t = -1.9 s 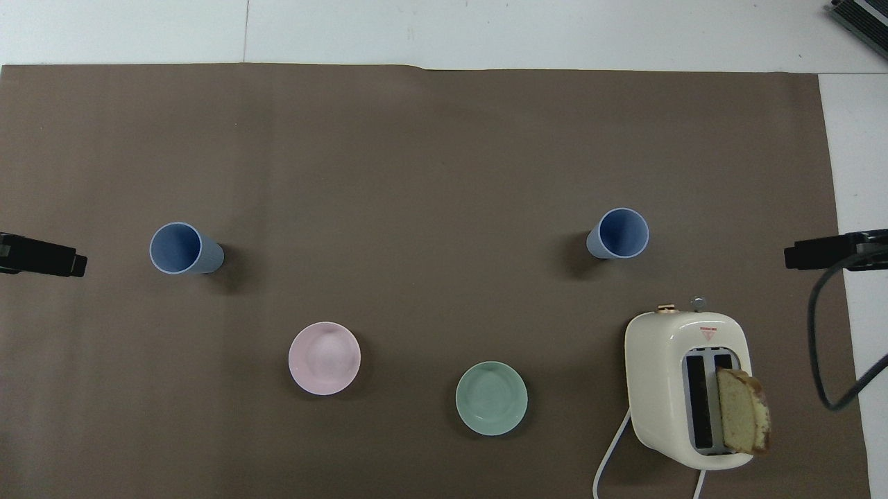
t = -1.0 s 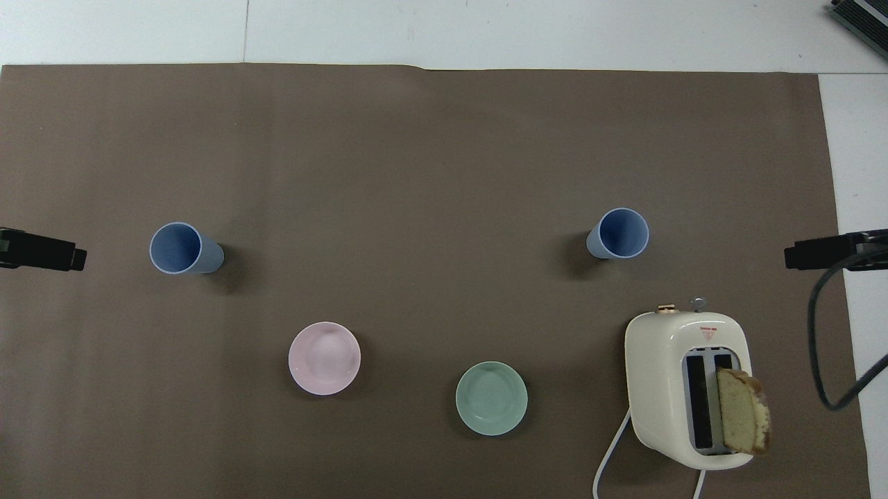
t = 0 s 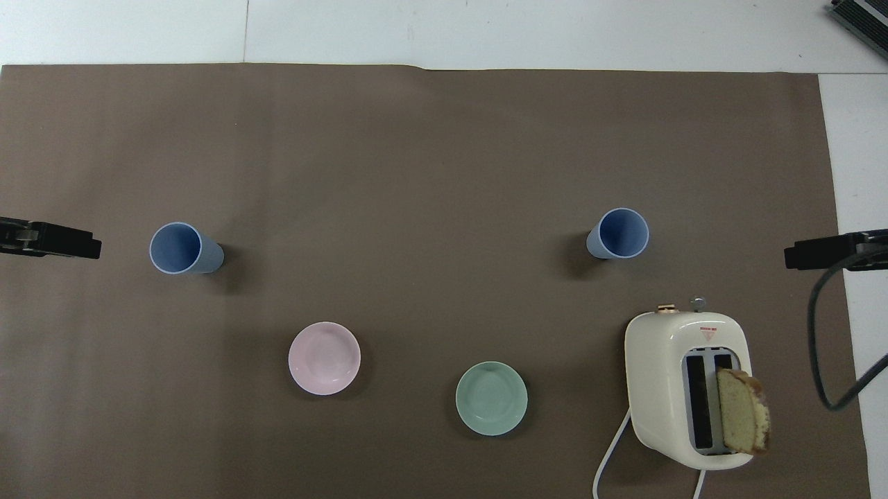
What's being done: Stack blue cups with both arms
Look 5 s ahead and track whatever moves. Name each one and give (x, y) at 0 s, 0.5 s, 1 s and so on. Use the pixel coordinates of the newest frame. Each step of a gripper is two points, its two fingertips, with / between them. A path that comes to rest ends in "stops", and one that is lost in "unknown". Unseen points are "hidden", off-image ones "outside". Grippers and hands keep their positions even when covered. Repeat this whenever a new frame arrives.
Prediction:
blue cup: (186, 249) (186, 249) (186, 249) (186, 249) (186, 248) (190, 234) (214, 203) (299, 199) (389, 204) (420, 218) (423, 223)
robot's left gripper: (90, 248)/(16, 244) (130, 243)/(67, 242) (150, 232)/(93, 238) (178, 241)/(124, 248) (174, 245)/(149, 249) (153, 234)/(150, 234) (139, 196)/(136, 197) (276, 204)/(273, 205) (373, 211)/(371, 211) (396, 226)/(394, 227) (402, 227)/(394, 230)

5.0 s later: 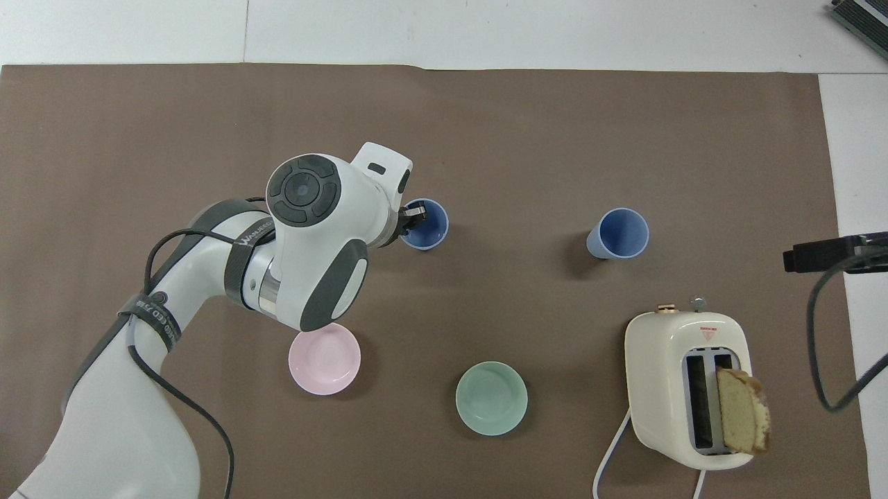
blue cup: (617, 234) (617, 234) (617, 234) (617, 234) (617, 234) (617, 234) (613, 225) (587, 207) (525, 202) (460, 202) (432, 195)
robot's left gripper: (402, 227)/(394, 230) (394, 206)/(344, 222) (270, 202)/(205, 206) (166, 224)/(94, 211) (123, 239)/(44, 224) (102, 242)/(18, 228) (77, 257)/outside (66, 258)/outside stops
robot's right gripper: (870, 256)/(790, 261) (834, 240)/(760, 244) (760, 217)/(699, 222) (694, 213)/(642, 219) (672, 214)/(624, 219) (650, 220)/(620, 224) (632, 221)/(630, 221) (627, 199)/(624, 199) (548, 202)/(545, 202) (490, 205)/(487, 205) (461, 194)/(458, 194)

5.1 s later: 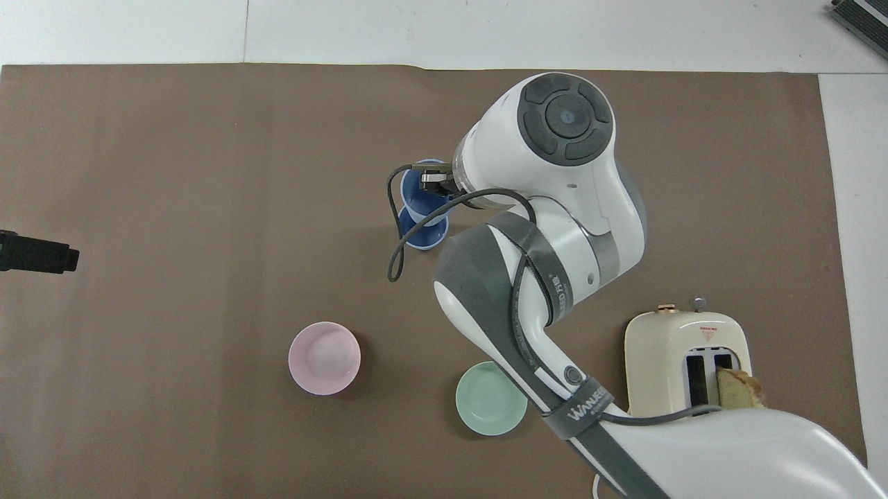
blue cup: (427, 193) (419, 203) (419, 208) (421, 215) stops
robot's right gripper: (458, 195)/(455, 194) (446, 204)/(444, 204) (446, 208)/(443, 207) (447, 214)/(444, 213) (458, 216)/(436, 214) (498, 206)/(442, 200) (608, 185)/(545, 185) (675, 204)/(602, 202) (762, 213)/(684, 219) (782, 233)/(704, 241) (787, 241)/(708, 250)

